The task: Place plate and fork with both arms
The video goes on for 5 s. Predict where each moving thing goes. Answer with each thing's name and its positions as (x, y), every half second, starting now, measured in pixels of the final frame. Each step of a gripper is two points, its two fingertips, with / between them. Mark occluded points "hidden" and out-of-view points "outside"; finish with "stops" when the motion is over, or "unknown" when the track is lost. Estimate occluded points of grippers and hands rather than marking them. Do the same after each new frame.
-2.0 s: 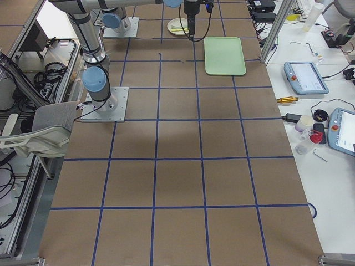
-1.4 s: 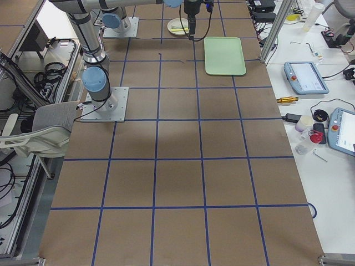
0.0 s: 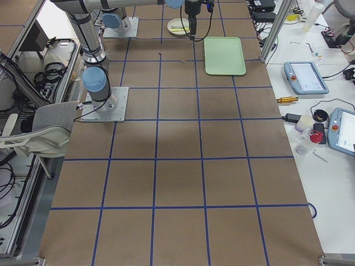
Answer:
white round plate: (180, 27) (180, 27) (180, 27) (180, 27) (183, 27) (190, 27) (197, 27) (214, 36) (223, 45) (224, 50) (225, 53)
yellow fork: (180, 29) (180, 29) (180, 29) (180, 29) (183, 29) (190, 30) (196, 30) (213, 40) (223, 49) (223, 54) (224, 56)
pale green spoon: (180, 27) (180, 27) (180, 27) (180, 27) (183, 27) (190, 27) (196, 27) (213, 37) (222, 46) (223, 51) (223, 53)
left gripper: outside outside (180, 11)/(180, 8) (179, 18)/(179, 16) (182, 22)/(182, 20) (188, 22)/(188, 20) (195, 21)/(195, 20) (211, 30)/(211, 29) (219, 36)/(219, 35) (219, 36)/(219, 34) (209, 25)/(209, 23)

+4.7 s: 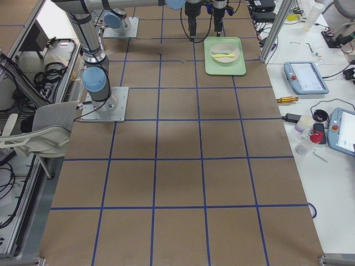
left gripper: (219, 37)/(219, 34) (201, 17)/(201, 15) outside outside outside (185, 5)/(185, 3) stops
right gripper: (192, 42)/(192, 39) (192, 42)/(192, 39) (200, 43)/(200, 41) (209, 44)/(209, 42) (219, 47)/(219, 45) (227, 54)/(227, 52) (225, 56)/(225, 54) (222, 57)/(222, 55) (222, 56)/(222, 54) (222, 57)/(222, 56) (222, 62)/(222, 61)

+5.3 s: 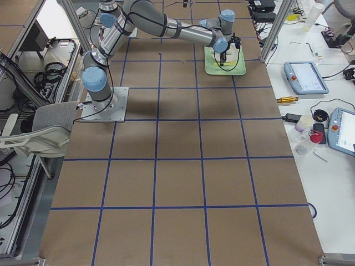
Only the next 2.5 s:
yellow fork: (224, 64) (224, 67) (224, 69) stops
right gripper: (222, 65)/(222, 64) (215, 62)/(215, 60) (206, 54)/(206, 52) (198, 47)/(198, 44) (193, 43)/(193, 40) (190, 39)/(190, 37)

